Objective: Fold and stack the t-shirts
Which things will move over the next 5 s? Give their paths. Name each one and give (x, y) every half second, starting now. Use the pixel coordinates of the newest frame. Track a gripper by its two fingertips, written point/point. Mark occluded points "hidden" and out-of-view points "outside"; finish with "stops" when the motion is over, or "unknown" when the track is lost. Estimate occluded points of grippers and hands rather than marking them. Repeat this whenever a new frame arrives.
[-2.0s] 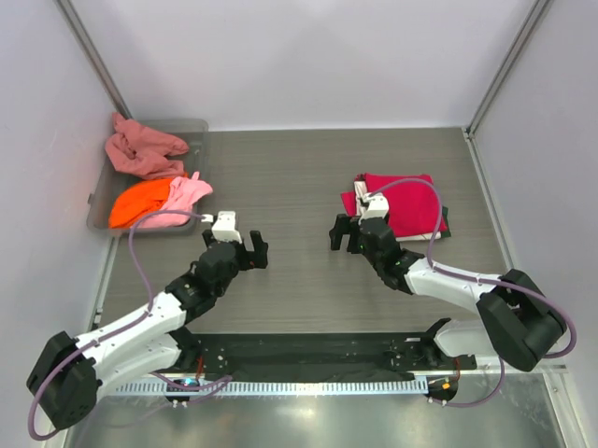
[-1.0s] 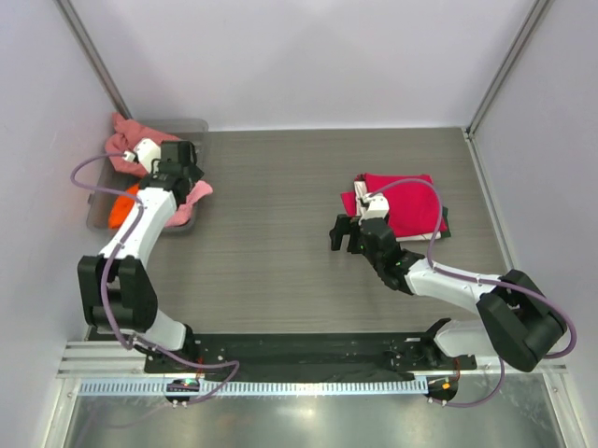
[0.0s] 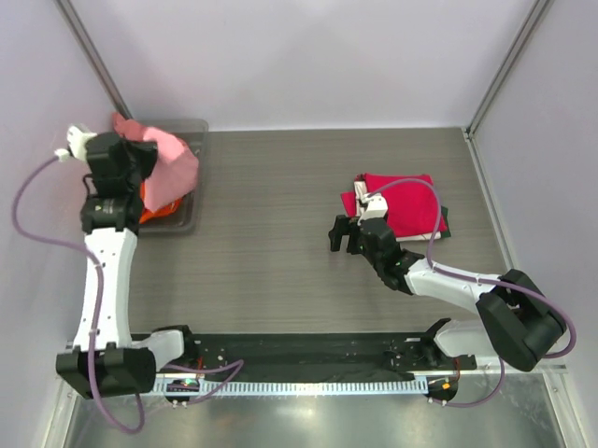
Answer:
light pink t-shirt: (168, 171) (235, 185) (302, 237) (292, 246) (293, 246) (293, 246) (293, 246) (293, 246) (284, 223) (281, 248) (277, 247)
stack of folded t-shirts with red top: (397, 207) (397, 207) (397, 207) (404, 207) (418, 207) (436, 208) stops
robot's left gripper: (153, 142)/(153, 142) (263, 75)/(263, 75) (243, 198)/(243, 198) (244, 235)/(244, 235) (251, 228)/(252, 228) (246, 225)/(246, 225) (232, 223)/(232, 223) (225, 224)/(226, 224) (181, 202)/(181, 201) (162, 216)/(162, 215) (205, 208)/(232, 187)
robot's right gripper: (331, 232)/(359, 230) (334, 232)/(359, 231) (341, 230)/(355, 230) (336, 214)/(336, 214) (367, 211)/(367, 211) (381, 220)/(395, 224) (367, 253)/(381, 256) (373, 261)/(373, 261) (408, 192)/(408, 192) (426, 212)/(427, 212) (369, 203)/(397, 212)

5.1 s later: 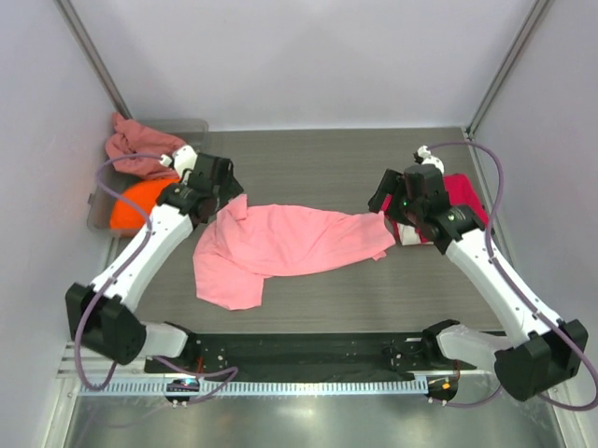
light pink t-shirt: (276, 246) (276, 246) (276, 246) (276, 246) (278, 243) (276, 238) (271, 237) (269, 238) (290, 250) (290, 245) (290, 245)
robot's left gripper: (203, 210)/(232, 189) (190, 278)/(212, 257) (200, 298)/(215, 282) (212, 288)/(217, 282) (206, 245)/(206, 245) (201, 215)/(201, 214) (201, 213)/(202, 213) (178, 204)/(179, 204) (202, 206)/(202, 205) (208, 196)/(209, 195) (208, 197)/(208, 196)
robot's right gripper: (371, 202)/(398, 212) (378, 239)/(399, 246) (375, 245)/(395, 251) (375, 244)/(394, 251) (378, 244)/(395, 251) (368, 248)/(384, 254) (367, 259)/(367, 259) (390, 242)/(390, 242) (387, 215)/(388, 215) (381, 218)/(389, 221) (370, 233)/(379, 236)

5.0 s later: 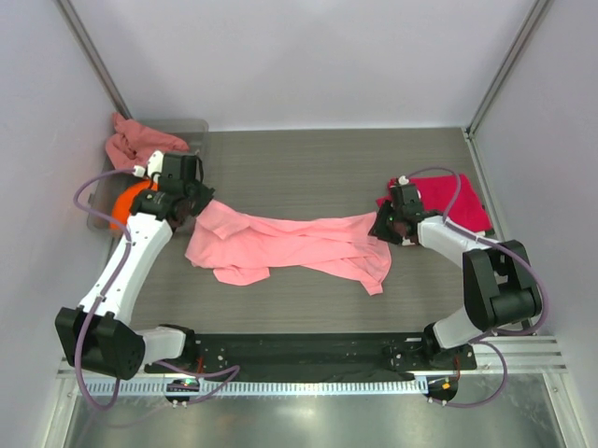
light pink t-shirt: (290, 245) (290, 248) (290, 251) (288, 256) (281, 263) (280, 263) (278, 261) (276, 259) (277, 258) (280, 257) (288, 254)
robot's left gripper: (208, 197)/(209, 196) (209, 199)/(209, 199) (210, 205)/(210, 205) (197, 250)/(197, 249) (193, 282)/(213, 261) (191, 290)/(210, 267) (191, 293)/(208, 270) (191, 306)/(207, 286) (201, 308)/(202, 306) (199, 261)/(199, 261) (199, 242)/(199, 241)
robot's right gripper: (370, 233)/(379, 237) (372, 239)/(374, 240) (379, 225)/(379, 225) (384, 262)/(384, 262) (372, 278)/(387, 286) (375, 287)/(382, 290) (382, 246)/(382, 246) (380, 235)/(380, 235) (381, 233)/(381, 234) (378, 251)/(379, 251) (372, 266)/(383, 271)

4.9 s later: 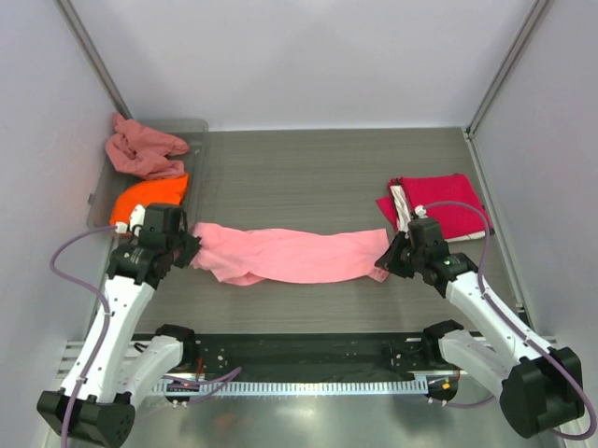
light pink t-shirt: (288, 254) (290, 256) (290, 256) (289, 252) (290, 227) (281, 200) (292, 277) (293, 151) (285, 124) (298, 188) (295, 210)
robot's left gripper: (198, 246)/(199, 246) (198, 237)/(198, 237) (197, 237)/(198, 237) (198, 232)/(198, 232) (192, 146)/(192, 146) (94, 160)/(94, 159) (152, 134)/(152, 133) (190, 53)/(190, 53) (205, 123)/(206, 123) (207, 208)/(207, 208) (194, 250)/(194, 250)
robot's right gripper: (376, 263)/(379, 265) (376, 271)/(380, 273) (381, 271)/(383, 272) (387, 248)/(387, 248) (394, 164)/(394, 164) (502, 168)/(502, 168) (450, 154)/(450, 154) (404, 92)/(405, 92) (393, 139)/(393, 139) (391, 214)/(391, 214) (396, 252)/(396, 252)

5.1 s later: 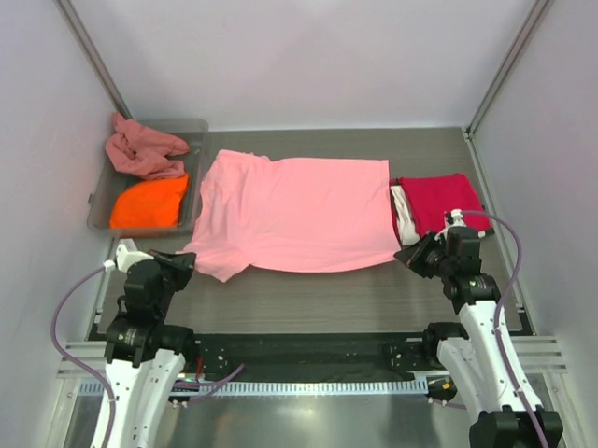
robot's left gripper: (192, 253)/(193, 253) (198, 239)/(199, 238) (207, 207)/(207, 207) (217, 186)/(218, 186) (224, 179)/(235, 169) (217, 197)/(239, 178) (207, 238)/(225, 217) (203, 264)/(218, 245) (205, 257)/(214, 242) (205, 247)/(206, 246) (193, 252)/(193, 252)
robot's right gripper: (397, 254)/(397, 255) (396, 247)/(396, 247) (394, 229)/(394, 229) (394, 219)/(395, 220) (385, 224)/(398, 232) (388, 241)/(398, 250) (395, 246)/(396, 246) (409, 255)/(409, 256) (408, 258)/(408, 259) stops

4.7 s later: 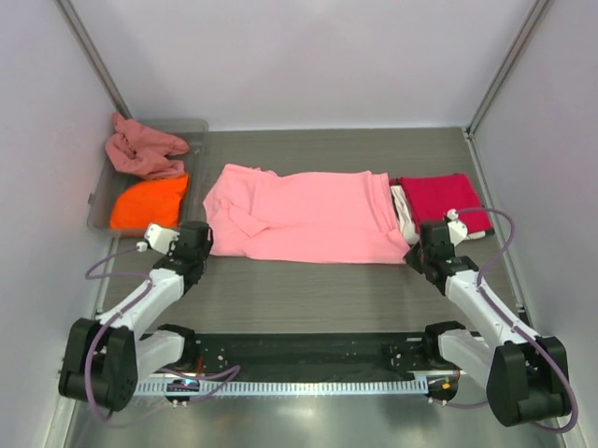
light pink t-shirt: (303, 217) (302, 224) (299, 222) (298, 239) (298, 243) (298, 243) (299, 242) (306, 240) stops
stack of folded t-shirts with red top: (438, 208) (438, 208) (438, 208) (438, 208) (438, 208) (438, 208) (441, 208) (451, 210) stops
robot's left gripper: (198, 246)/(198, 246) (191, 248)/(191, 248) (180, 257)/(180, 257) (181, 298)/(194, 273) (185, 245)/(208, 225) (203, 222)/(228, 206) (218, 208)/(241, 193) (225, 203)/(248, 190) (224, 180)/(247, 168) (224, 189)/(237, 182) (227, 187)/(228, 187)
robot's right gripper: (410, 257)/(410, 257) (411, 254)/(411, 254) (413, 253)/(413, 253) (408, 264)/(421, 276) (390, 225)/(404, 232) (378, 201)/(388, 205) (387, 197)/(399, 204) (395, 194)/(412, 204) (390, 187)/(406, 195) (392, 190)/(401, 194) (387, 188)/(403, 194)

